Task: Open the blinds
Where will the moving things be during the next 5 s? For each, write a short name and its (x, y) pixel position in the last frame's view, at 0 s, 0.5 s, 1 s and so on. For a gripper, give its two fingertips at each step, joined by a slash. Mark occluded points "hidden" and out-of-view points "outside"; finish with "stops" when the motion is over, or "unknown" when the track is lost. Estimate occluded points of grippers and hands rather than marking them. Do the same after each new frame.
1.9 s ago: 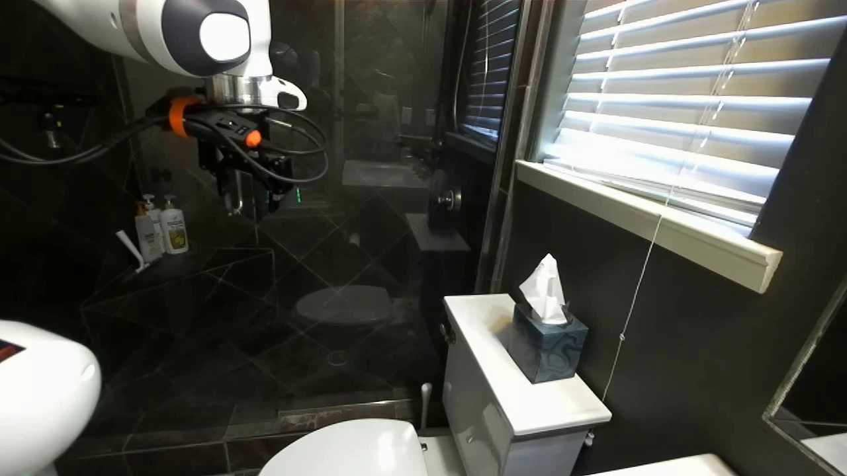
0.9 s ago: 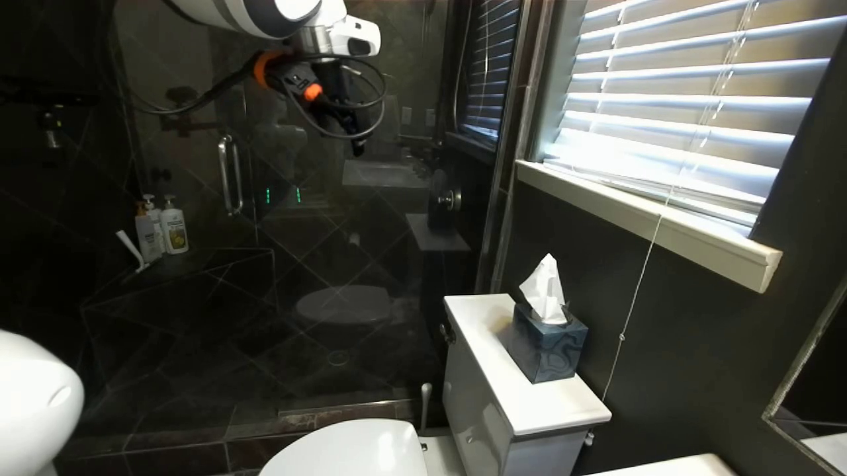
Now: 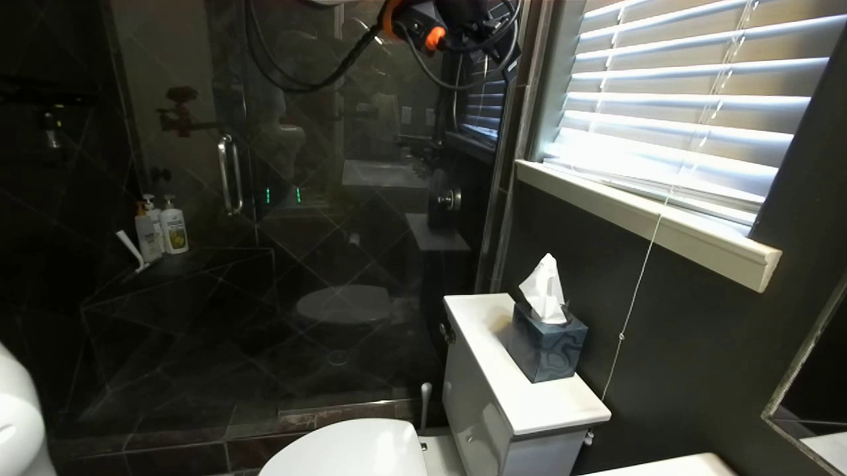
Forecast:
white window blinds: (680, 100) (680, 100) (680, 100) (680, 100) (680, 100) (680, 100) (680, 100) (680, 97) (680, 78) (675, 68) (670, 58)
white pull cord: (659, 221) (659, 221) (659, 221) (659, 221) (659, 221) (659, 221) (654, 221) (648, 225) (642, 236) (652, 240) (663, 244)
gripper: (511, 74)/(480, 58) (529, 53)/(496, 37) (654, 7)/outside outside outside outside outside outside (722, 56)/(721, 56) (735, 89)/(734, 89) (709, 97)/(708, 98)

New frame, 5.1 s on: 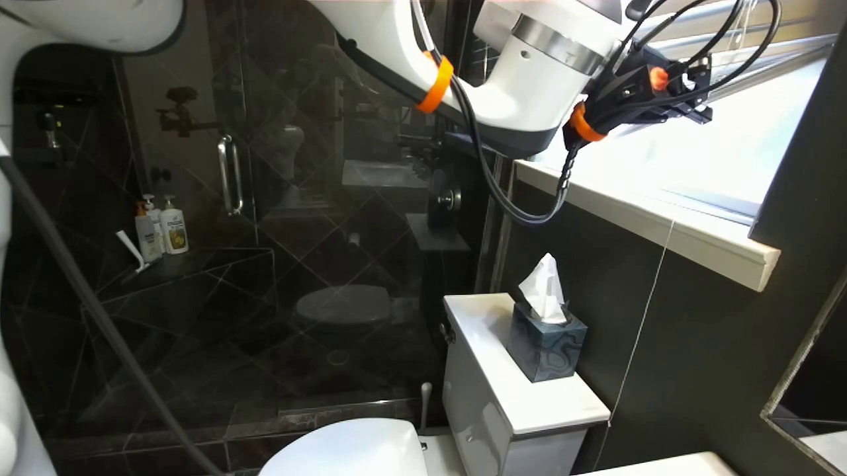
white window blinds: (668, 56) (660, 53) (651, 50) (644, 48) stops
white pull cord: (666, 245) (646, 242) (627, 240) (613, 237) (618, 232) (614, 225) (576, 214) (520, 200) (475, 187) (454, 191) (450, 178)
gripper: (704, 109)/(704, 109) (682, 179)/(682, 179) (657, 191)/(656, 191) (631, 164)/(630, 164) (657, 105)/(657, 105) (662, 87)/(661, 87) (589, 93)/(588, 93) (519, 99)/(519, 99) (474, 100)/(474, 100) stops

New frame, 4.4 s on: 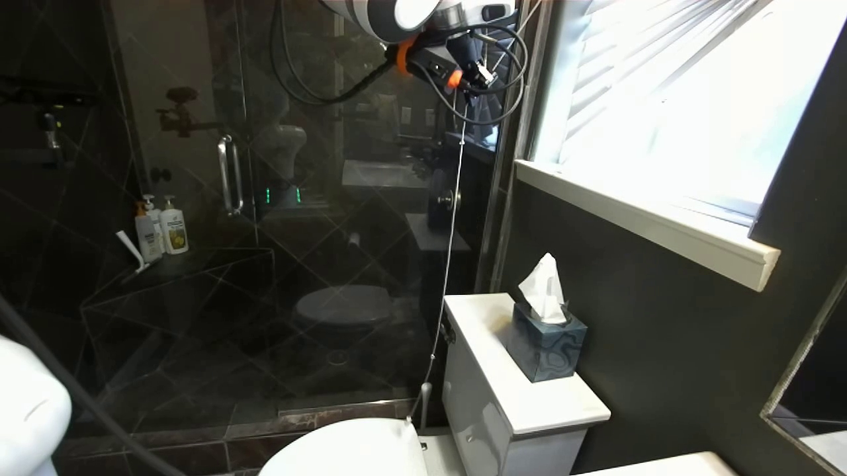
white window blinds: (644, 48) (644, 47) (640, 46) (640, 47) (667, 57) (680, 70) (680, 70) (680, 70) (680, 69) (679, 73) (677, 88)
white pull cord: (455, 201) (451, 170) (446, 206) (434, 201) (445, 151) (489, 170) (486, 183) (468, 185) (449, 188) (448, 190) (458, 167)
gripper: (474, 100)/(474, 100) (473, 101)/(472, 100) (454, 101)/(454, 101) (449, 88)/(448, 87) (480, 27)/(480, 27) outside outside outside outside outside outside

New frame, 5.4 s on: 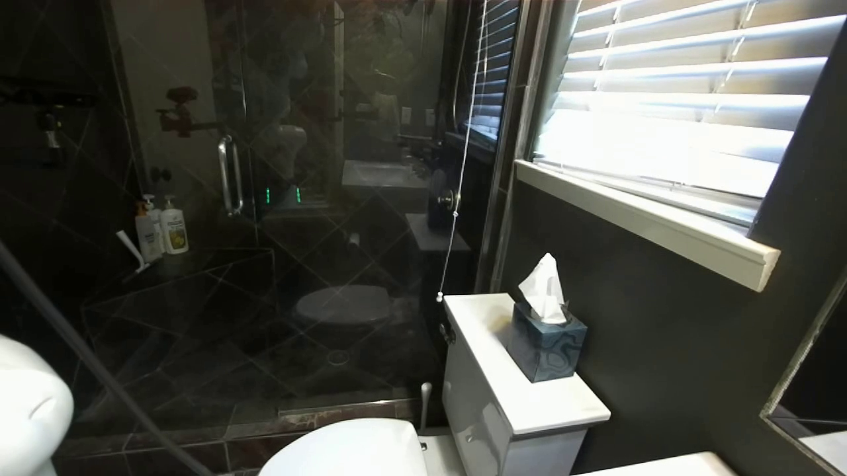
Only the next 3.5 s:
white pull cord: (466, 148) (505, 163) (543, 178) (574, 188) (590, 190) stops
gripper: outside outside outside outside outside outside/(634, 19) outside/(588, 37) (595, 23)/(544, 56)

